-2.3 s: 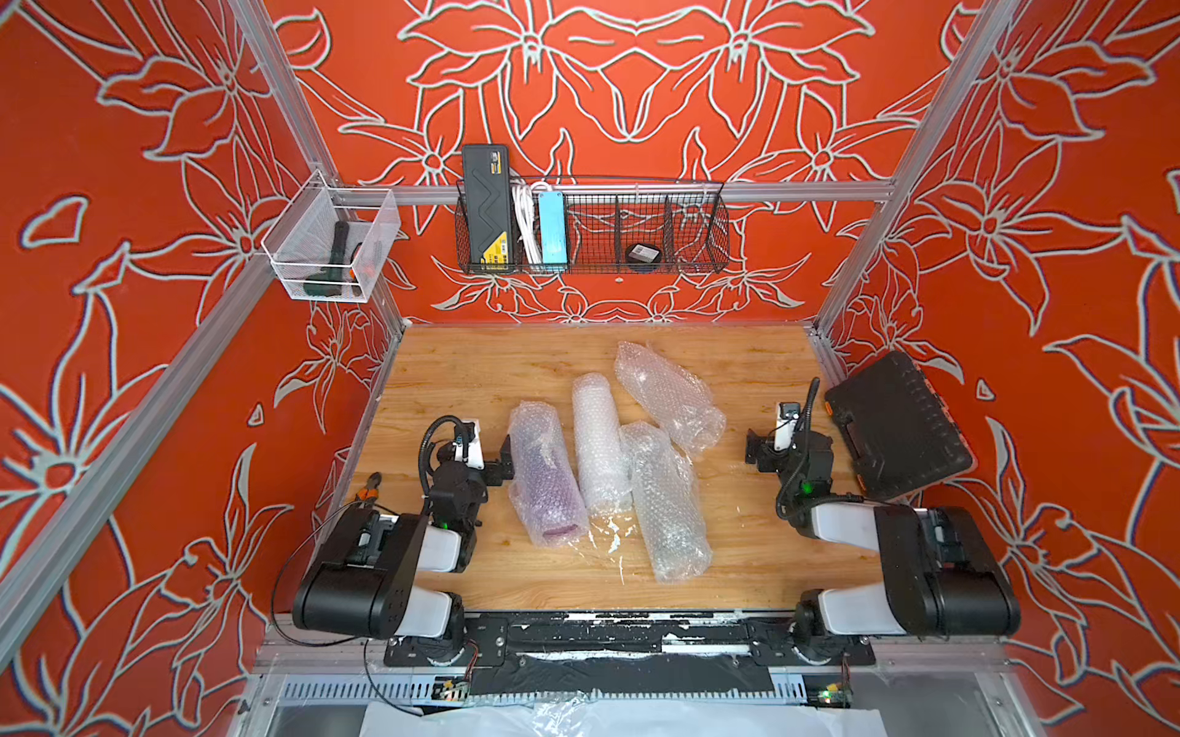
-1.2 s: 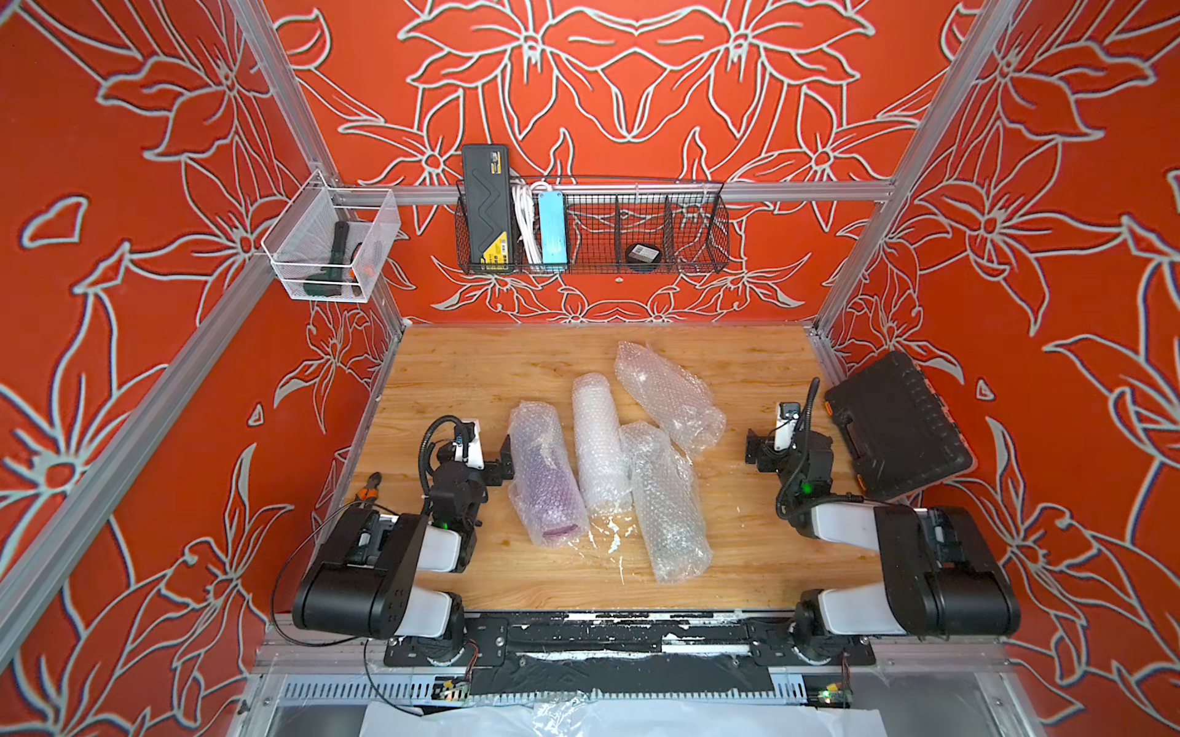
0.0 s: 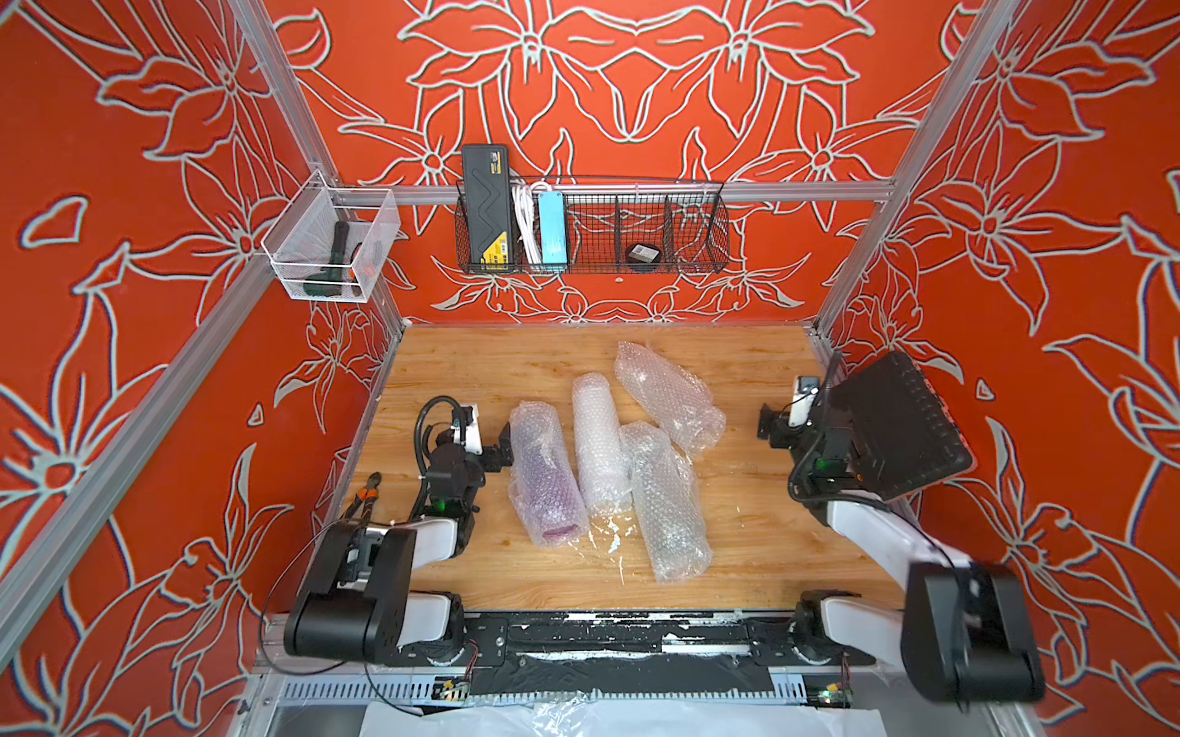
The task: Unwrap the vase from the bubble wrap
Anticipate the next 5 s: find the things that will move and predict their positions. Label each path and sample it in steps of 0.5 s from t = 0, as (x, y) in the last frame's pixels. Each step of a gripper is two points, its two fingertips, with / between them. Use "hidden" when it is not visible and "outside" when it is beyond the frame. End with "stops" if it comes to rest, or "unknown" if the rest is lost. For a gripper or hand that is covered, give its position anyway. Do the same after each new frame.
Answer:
left gripper: (509, 424)/(513, 462) (529, 424)/(523, 462) (536, 454)/(525, 490) (539, 492)/(524, 524) (538, 506)/(522, 537) (539, 506)/(523, 537) (544, 509)/(527, 540) (551, 521)/(537, 549) (562, 505)/(549, 536) (560, 509)/(551, 540) (548, 521)/(546, 532)
right gripper: (760, 437)/(763, 405) (757, 480)/(740, 438) (703, 518)/(678, 480) (637, 555)/(606, 524) (600, 562)/(568, 534) (589, 550)/(562, 523) (579, 529)/(568, 516) (596, 510)/(588, 499) stops

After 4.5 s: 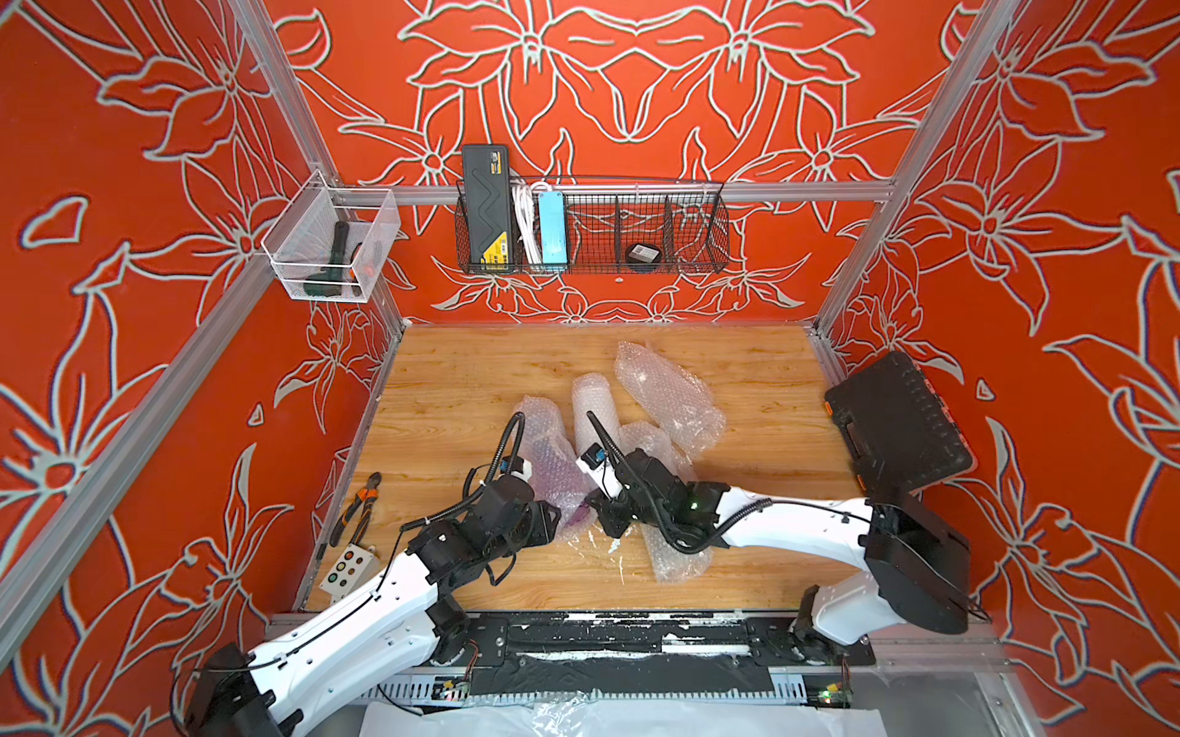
left gripper: (560, 509)/(551, 540) (548, 521)/(546, 532) (549, 503)/(546, 517) (532, 443)/(530, 473) (520, 419)/(517, 445) (526, 418)/(523, 437) (522, 426)/(520, 435) (529, 418)/(525, 439) (525, 431)/(524, 440) (518, 433)/(517, 442) (512, 435)/(512, 444)
right gripper: (596, 510)/(588, 499) (597, 510)/(590, 499) (620, 527)/(599, 496) (595, 509)/(563, 478) (576, 499)/(549, 476) (572, 490)/(548, 471) (562, 477)/(549, 468) (560, 475)/(549, 466) (560, 475)/(549, 466) (581, 474)/(572, 465) (599, 474)/(592, 464)

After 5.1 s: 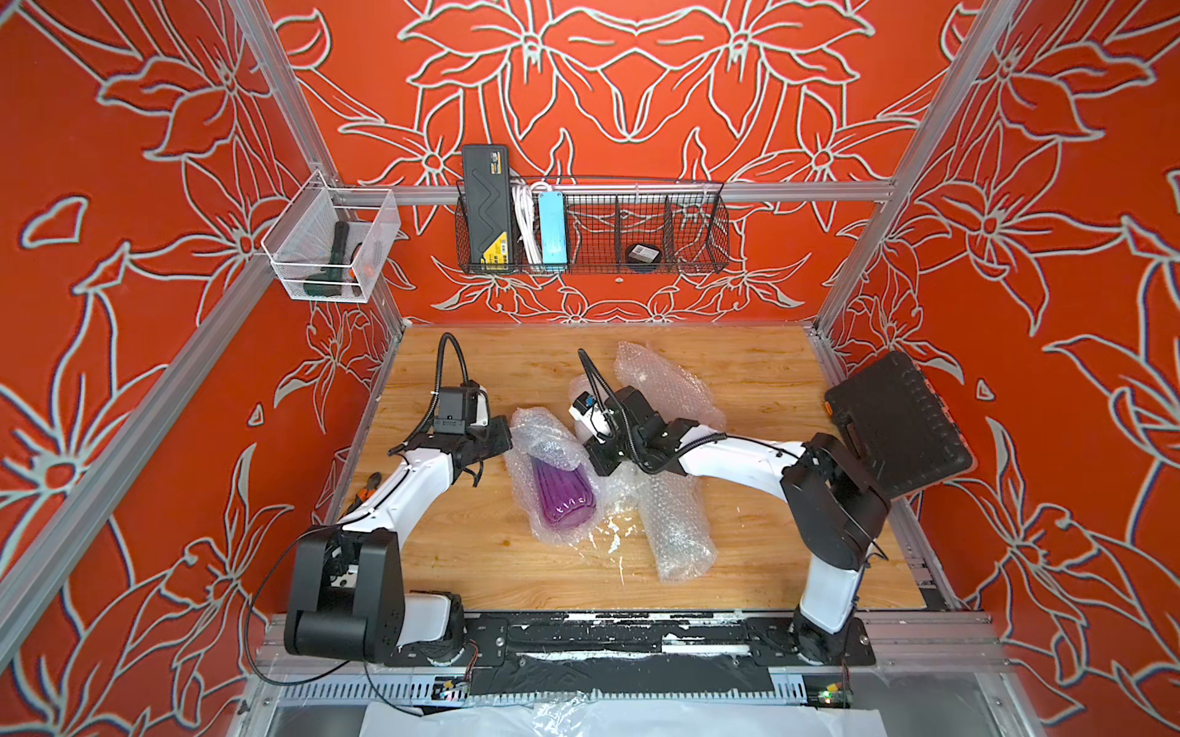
left gripper: (511, 435)/(511, 444) (507, 439)/(507, 448) (507, 440)/(507, 450) (524, 409)/(527, 439) (538, 411)/(540, 442) (535, 422)/(535, 431) (528, 426)/(528, 435) (520, 429)/(520, 438) (506, 425)/(507, 434) (495, 421)/(498, 431) (488, 420)/(491, 430)
right gripper: (601, 474)/(594, 464) (608, 474)/(601, 464) (616, 475)/(608, 466) (599, 468)/(570, 444) (575, 466)/(551, 450) (566, 453)/(557, 444) (587, 449)/(578, 439) (601, 448)/(591, 437) (596, 476)/(574, 458) (598, 496)/(573, 475) (617, 490)/(601, 474)

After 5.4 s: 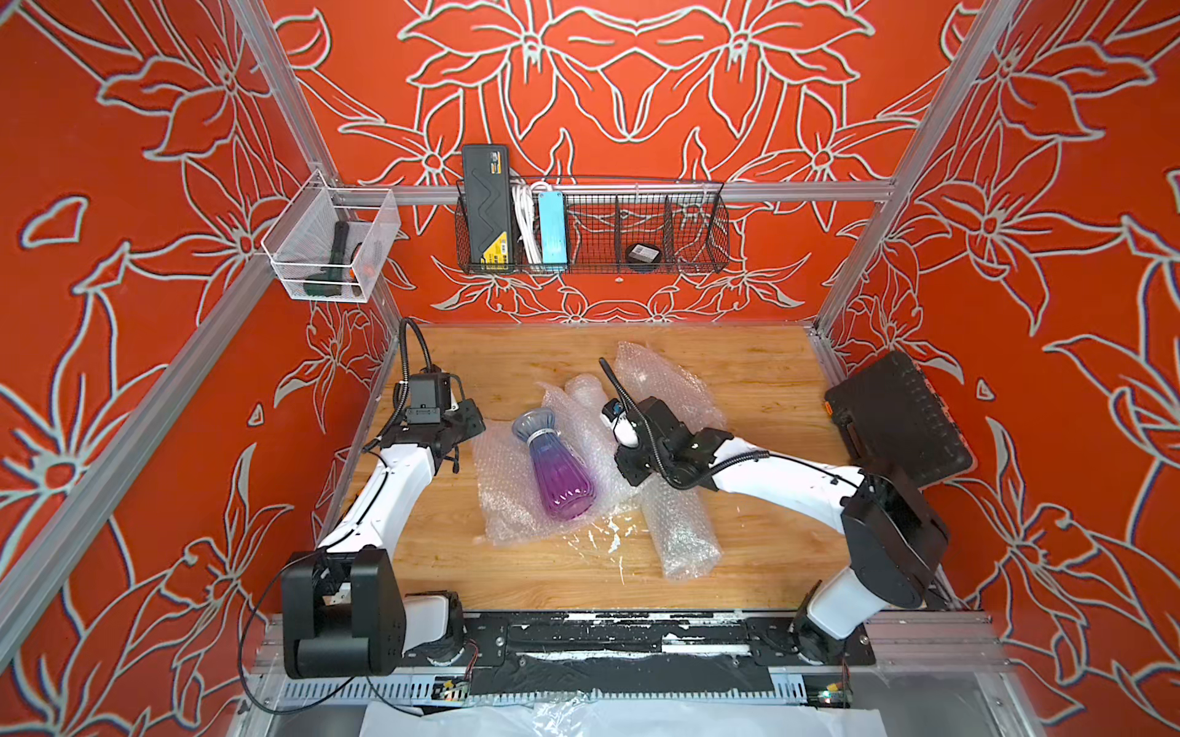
purple glass vase: (557, 468) (557, 468) (557, 468) (557, 468) (554, 465) (552, 455) (549, 442) (535, 425) (515, 382) (500, 355) (490, 353)
bubble wrap sheet: (551, 468) (550, 471) (548, 475) (548, 475) (546, 469) (549, 456) (554, 442) (557, 434) (561, 438) (561, 444) (563, 448)
left gripper: (481, 418)/(485, 429) (512, 418)/(518, 439) (543, 418)/(552, 448) (552, 412)/(562, 441) (555, 411)/(562, 436) (553, 402)/(560, 429) (549, 392)/(555, 423) (537, 387)/(546, 418) (510, 354)/(531, 373) (488, 332)/(517, 340) (478, 332)/(507, 338)

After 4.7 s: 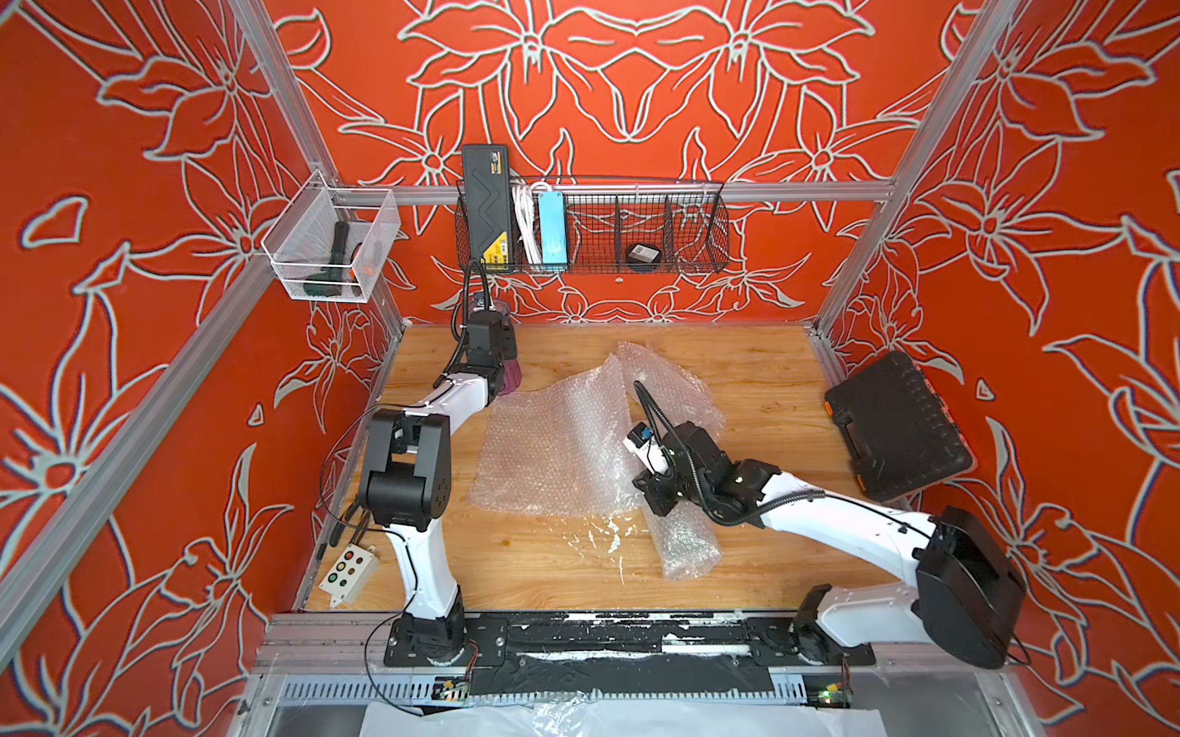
bubble wrap sheet: (560, 446) (564, 450) (566, 451) (566, 451) (566, 453) (566, 453) (544, 453) (504, 453) (463, 453) (427, 454) (398, 455)
left gripper: (483, 332)/(513, 337) (474, 332)/(503, 339) (466, 327)/(509, 336) (457, 339)/(508, 354) (497, 403)/(517, 432) (517, 443)/(527, 473) (495, 432)/(504, 455) (448, 396)/(456, 410) (400, 359)/(408, 365) (408, 365)/(424, 386) (443, 384)/(460, 417)
right gripper: (643, 492)/(634, 481) (647, 490)/(638, 479) (647, 490)/(638, 479) (646, 489)/(636, 478) (645, 487)/(636, 476) (645, 486)/(636, 475) (652, 496)/(638, 480) (661, 509)/(637, 484) (669, 523)/(636, 488) (673, 527)/(640, 492) (678, 528)/(646, 494)

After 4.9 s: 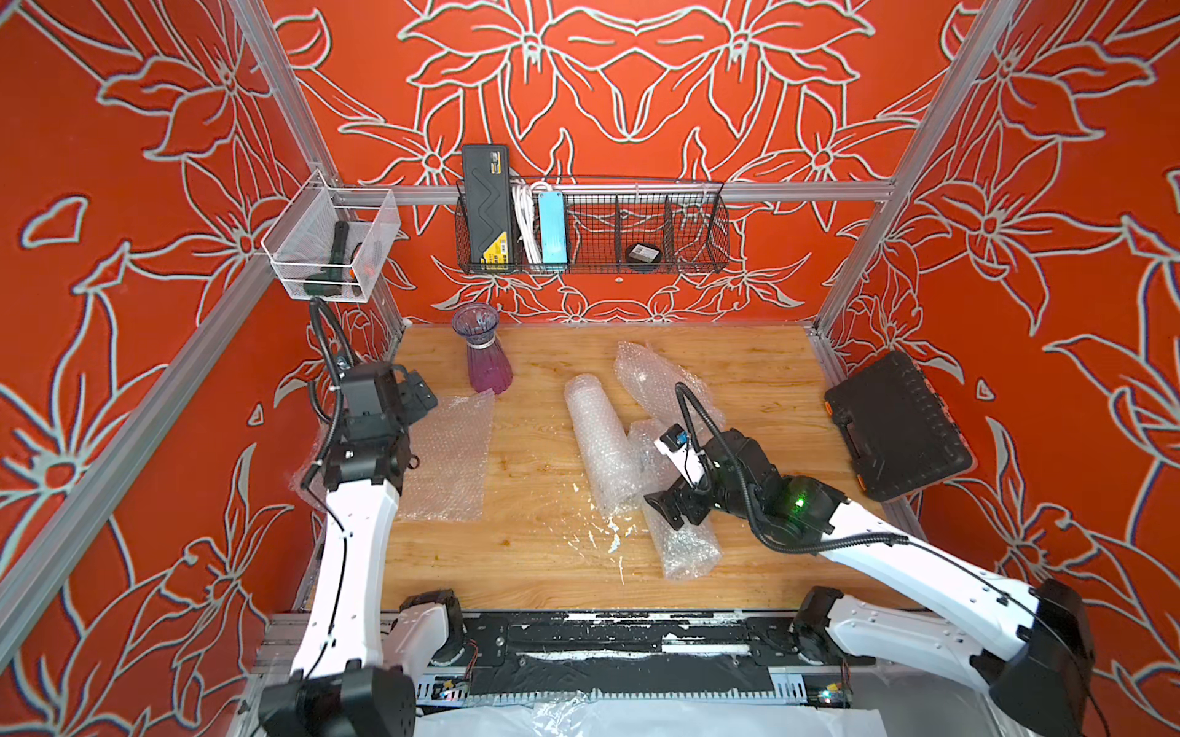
white bubble-wrapped vase: (601, 444) (601, 444) (605, 444) (601, 445) (594, 448) (591, 450) (593, 450) (594, 450) (588, 450) (584, 450) (592, 479)
left gripper: (415, 370)/(437, 404) (557, 440)/(555, 474) (621, 444)/(621, 479) (611, 457)/(608, 484) (590, 478)/(585, 505) (586, 478)/(578, 512) (600, 476)/(591, 510) (601, 485)/(594, 512) (584, 495)/(582, 507) (555, 490)/(553, 501) (564, 487)/(556, 517)
right gripper: (677, 531)/(643, 496) (686, 520)/(658, 488) (690, 510)/(666, 481) (696, 514)/(671, 482) (699, 516)/(673, 483) (681, 518)/(654, 487) (659, 519)/(632, 490) (645, 520)/(619, 494) (625, 516)/(604, 496) (618, 507)/(608, 496) (631, 533)/(620, 522)

